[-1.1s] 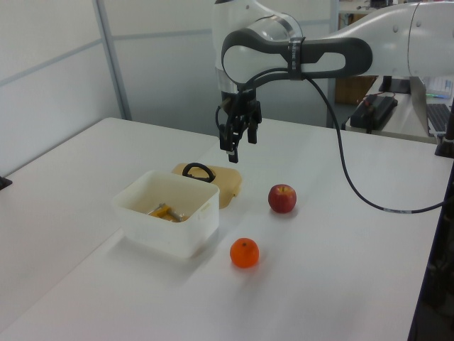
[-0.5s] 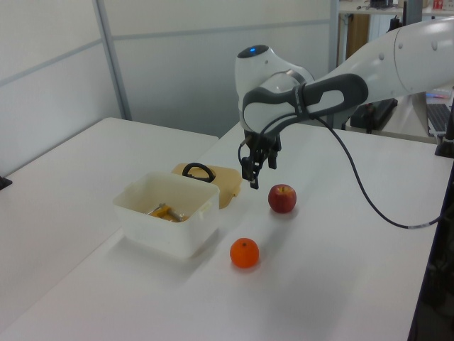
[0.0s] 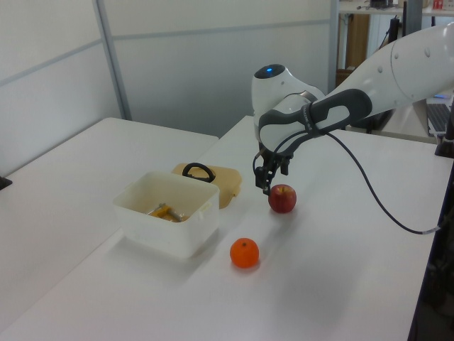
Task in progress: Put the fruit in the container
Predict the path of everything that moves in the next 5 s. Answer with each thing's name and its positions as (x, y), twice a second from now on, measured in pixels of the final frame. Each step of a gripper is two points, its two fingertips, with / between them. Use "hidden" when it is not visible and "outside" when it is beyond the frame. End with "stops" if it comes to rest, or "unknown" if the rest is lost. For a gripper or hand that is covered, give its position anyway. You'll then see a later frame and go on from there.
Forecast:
red apple: (282, 199) (282, 199) (283, 199) (274, 179) (242, 160) (212, 179) (193, 213) stops
orange: (245, 253) (245, 253) (245, 253) (245, 253) (245, 253) (245, 253) (245, 253) (245, 253) (245, 253) (244, 251) (232, 232)
gripper: (283, 176)/(267, 194) (291, 178)/(275, 197) (291, 188)/(276, 208) (286, 178)/(272, 196) (252, 142)/(231, 153) (215, 167)/(190, 176) (204, 177)/(176, 189) (224, 186)/(200, 205) (246, 227)/(228, 251) (253, 238)/(238, 262) (239, 223)/(224, 242)

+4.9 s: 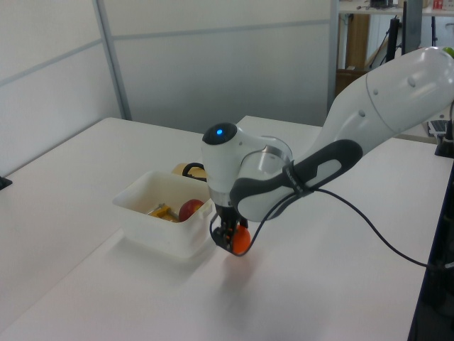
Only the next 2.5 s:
orange: (236, 239) (206, 188) (195, 199) hidden hidden hidden
gripper: (242, 228)/(229, 248) (217, 181)/(197, 194) (205, 182)/(182, 192) (206, 179)/(178, 190) (221, 183)/(199, 201) (242, 176)/(225, 197)

